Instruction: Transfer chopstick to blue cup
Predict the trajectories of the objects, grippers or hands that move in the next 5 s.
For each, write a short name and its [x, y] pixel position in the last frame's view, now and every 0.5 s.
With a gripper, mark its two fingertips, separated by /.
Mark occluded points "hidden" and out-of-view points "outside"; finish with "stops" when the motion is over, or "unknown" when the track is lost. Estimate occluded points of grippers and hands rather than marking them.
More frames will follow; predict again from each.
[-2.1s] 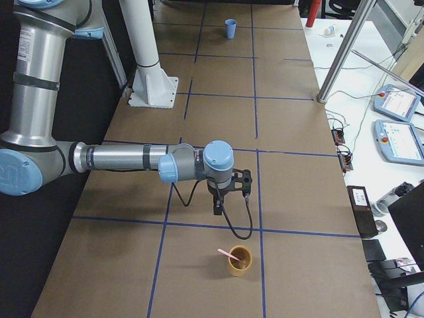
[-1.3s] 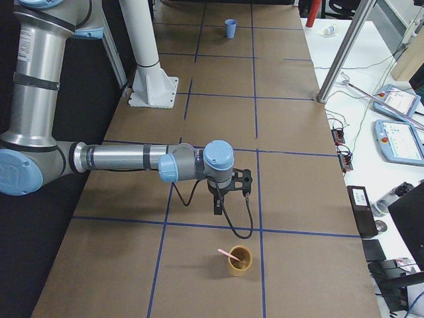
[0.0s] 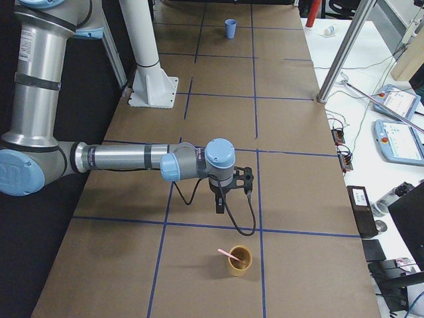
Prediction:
blue cup: [231, 28] [231, 28] [231, 28] [231, 28] [231, 28] [231, 28] [230, 28] [233, 27] [232, 35] [227, 53] [225, 70]
robot's left gripper: outside/[235, 5] [235, 11]/[233, 16] [232, 18]/[230, 23] [231, 22]/[229, 27] [229, 26]/[228, 29] [229, 27]/[228, 29] [229, 28]/[229, 29] [231, 29]/[231, 29] [237, 27]/[237, 27] [226, 49]/[226, 49] [223, 72]/[223, 72]

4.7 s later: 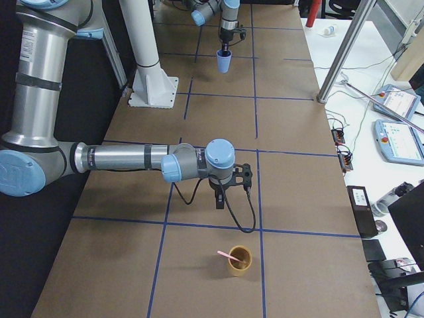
blue cup: [224, 61] [225, 78] [225, 83] [224, 86] stops
robot's left gripper: [223, 60]/[223, 61] [224, 77]/[224, 78] [223, 84]/[223, 85] [223, 87]/[223, 87] [222, 87]/[222, 88] [223, 79]/[223, 86] [222, 54]/[222, 62] [224, 35]/[223, 41] [225, 30]/[224, 37] stops
robot's right gripper: [220, 182]/[220, 204] [220, 181]/[220, 203] [220, 181]/[220, 202] [219, 180]/[220, 202] [219, 179]/[220, 201] [219, 178]/[220, 199] [220, 177]/[220, 199] [215, 192]/[216, 214] [227, 208]/[230, 232] [223, 228]/[228, 253] [218, 240]/[223, 266]

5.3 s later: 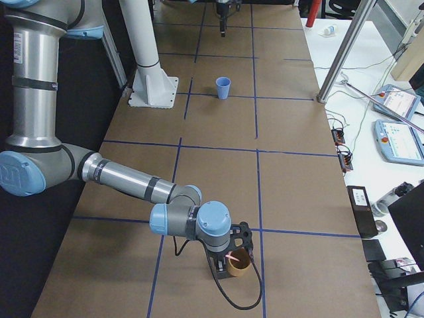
pink chopstick: [232, 258] [230, 253] [228, 249] [219, 229] [210, 194] [215, 159] [224, 118] [233, 76] [225, 66] [225, 69] [225, 72]
robot's right gripper: [217, 245]/[221, 271] [219, 255]/[220, 265] [222, 255]/[222, 257] [202, 227]/[202, 228] [191, 194]/[191, 195] [197, 158]/[197, 160] [218, 108]/[218, 110] [224, 70]/[224, 71] [218, 55]/[218, 56] [215, 58]/[215, 59] [219, 63]/[219, 64]

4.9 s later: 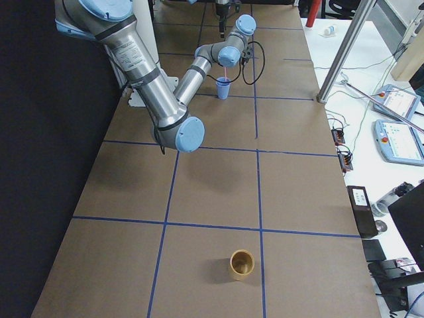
pink chopstick: [225, 72] hidden hidden hidden hidden [221, 86] stops
robot's left gripper: [224, 31]/[223, 38] [224, 31]/[223, 38] [225, 30]/[223, 37] [231, 22]/[227, 29] [239, 10]/[234, 17] outside/[241, 3] outside outside stops
robot's right gripper: [219, 62]/[218, 63] [219, 63]/[218, 67] [223, 57]/[217, 71] [234, 91]/[227, 108] [235, 139]/[233, 159] [229, 182]/[231, 205] [225, 196]/[229, 219] [227, 197]/[231, 220] [231, 196]/[235, 218] [230, 193]/[235, 215] [228, 191]/[233, 214]

